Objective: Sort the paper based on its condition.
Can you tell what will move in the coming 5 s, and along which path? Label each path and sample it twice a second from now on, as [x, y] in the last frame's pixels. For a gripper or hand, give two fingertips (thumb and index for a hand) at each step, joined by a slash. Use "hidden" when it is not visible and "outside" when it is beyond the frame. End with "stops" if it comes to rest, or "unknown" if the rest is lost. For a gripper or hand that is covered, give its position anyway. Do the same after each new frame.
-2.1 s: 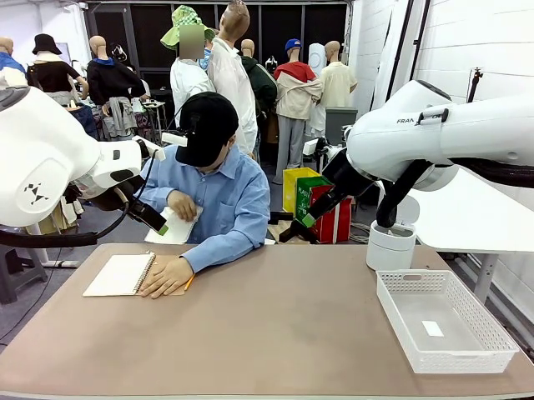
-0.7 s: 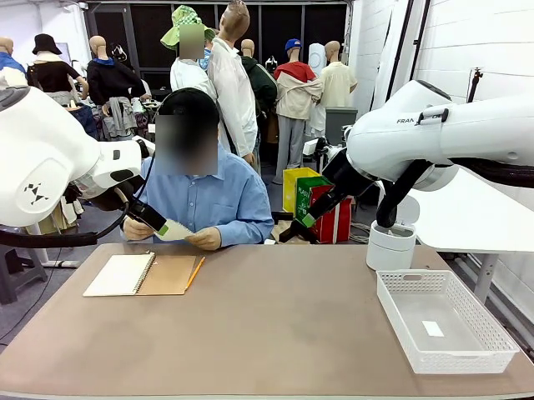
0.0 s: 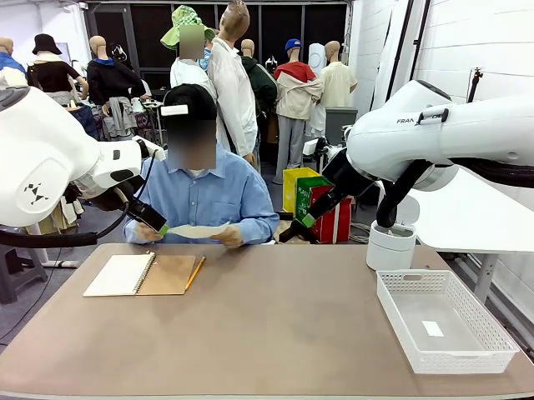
white sheet of notebook paper: [195, 231] [221, 237] [248, 243] [274, 249] [278, 246] [281, 242] [285, 238] [287, 242] [289, 246] stops
hand on the left: [159, 231]/[160, 238] [161, 234]/[162, 241] [164, 236]/[164, 245] [166, 239]/[166, 248] [166, 240]/[166, 250] [167, 241]/[166, 251] [167, 242]/[166, 252] [168, 244]/[167, 253] stops
hand on the right: [218, 231]/[210, 238] [237, 236]/[230, 244] [256, 242]/[249, 251] [275, 248]/[269, 258] [278, 245]/[270, 256] [280, 243]/[271, 254] [282, 240]/[273, 252] [283, 243]/[274, 254] stops
robot's right gripper: [325, 211]/[306, 223] [325, 211]/[306, 223] [328, 218]/[306, 224] [327, 233]/[303, 223] [326, 239]/[303, 226] [327, 240]/[304, 225] [329, 252]/[313, 224] [317, 260]/[309, 225] [311, 269]/[306, 234] [317, 265]/[314, 239] [315, 260]/[313, 246]

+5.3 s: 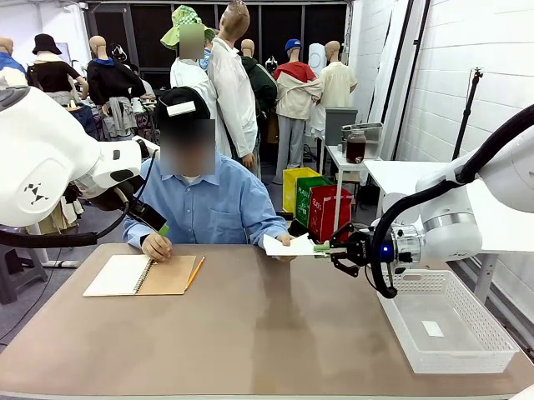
white sheet of notebook paper: [293, 246] [294, 247] [325, 243] [368, 261] [406, 283] [420, 297] [429, 307] [425, 314] [426, 320] [427, 325] [427, 325]
hand on the left: [170, 247]/[169, 256] [171, 247]/[169, 256] [171, 247]/[169, 256] [169, 242]/[164, 250] [164, 238]/[158, 245] [160, 244]/[156, 252] [165, 250]/[161, 260] [165, 251]/[161, 261] [165, 251]/[161, 260] [164, 251]/[159, 260] [160, 250]/[156, 259]
hand on the right: [287, 245]/[275, 256] [286, 240]/[276, 256] [249, 243]/[247, 263] [217, 257]/[222, 271] [194, 271]/[203, 276] stops
robot's right gripper: [314, 257]/[313, 249] [314, 251]/[314, 251] [337, 233]/[337, 233] [387, 242]/[386, 242] [425, 273]/[425, 273] [450, 291]/[449, 291] [450, 300]/[450, 300] [442, 309]/[442, 309] [458, 312]/[442, 305] [477, 305]/[439, 291] [480, 299]/[437, 285]

